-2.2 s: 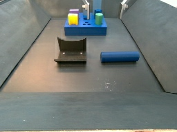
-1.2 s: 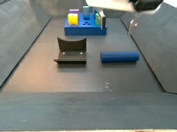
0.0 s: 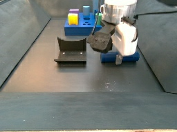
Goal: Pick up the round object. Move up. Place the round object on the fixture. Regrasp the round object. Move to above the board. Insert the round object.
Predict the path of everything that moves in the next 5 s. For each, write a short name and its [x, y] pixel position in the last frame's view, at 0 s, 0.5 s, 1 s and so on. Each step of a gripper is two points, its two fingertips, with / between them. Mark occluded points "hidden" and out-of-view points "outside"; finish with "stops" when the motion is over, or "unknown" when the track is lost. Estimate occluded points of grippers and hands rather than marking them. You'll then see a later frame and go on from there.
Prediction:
blue cylinder: [120, 57] [120, 57] [120, 57] [119, 57] [119, 57] [120, 51] [121, 45] [122, 36] [126, 23] [123, 15] [109, 17]
gripper: [110, 51]/[117, 63] [111, 53]/[116, 65] [110, 54]/[114, 67] [111, 57]/[113, 63] [111, 57]/[112, 63] [110, 55]/[111, 61] [110, 48]/[112, 53] [111, 38]/[114, 43] [114, 25]/[116, 30] [112, 18]/[116, 22] [98, 21]/[105, 25]

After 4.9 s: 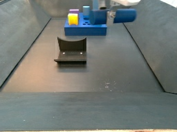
blue cylinder: [113, 17] [97, 19] [83, 16] [74, 9] [71, 8] [71, 10] [72, 20] [72, 29] [70, 35] [69, 41] [69, 41]
gripper: [100, 21]/[107, 25] [87, 24]/[96, 27] [74, 23]/[84, 26] [65, 13]/[76, 15] [65, 12]/[76, 13] [66, 12]/[76, 12] [68, 28]/[77, 27] [68, 43]/[76, 43] [61, 42]/[81, 42] [58, 29]/[80, 29] [55, 11]/[78, 9]

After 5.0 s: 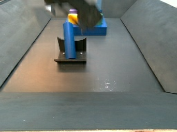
blue cylinder: [69, 41] [69, 41] [69, 41] [69, 41] [69, 41] [69, 41] [69, 41] [69, 41] [69, 41] [70, 41] [73, 39]
gripper: [55, 11]/[78, 9] outside outside outside outside outside outside outside [61, 17]/[82, 15] [62, 31]/[82, 30] [69, 31]/[77, 30]

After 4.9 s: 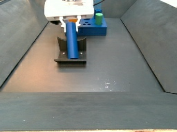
blue cylinder: [72, 41] [76, 30] [79, 18] [82, 3] hidden hidden hidden hidden hidden hidden [87, 2]
gripper: [68, 33]/[77, 32] [70, 20]/[80, 19] [71, 4]/[82, 2] outside outside outside outside outside outside outside outside

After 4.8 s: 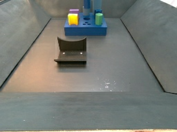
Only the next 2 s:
blue cylinder: [87, 1] [87, 4] [86, 6] [86, 9] [86, 11]
gripper: outside outside outside outside [82, 7]/[88, 7]

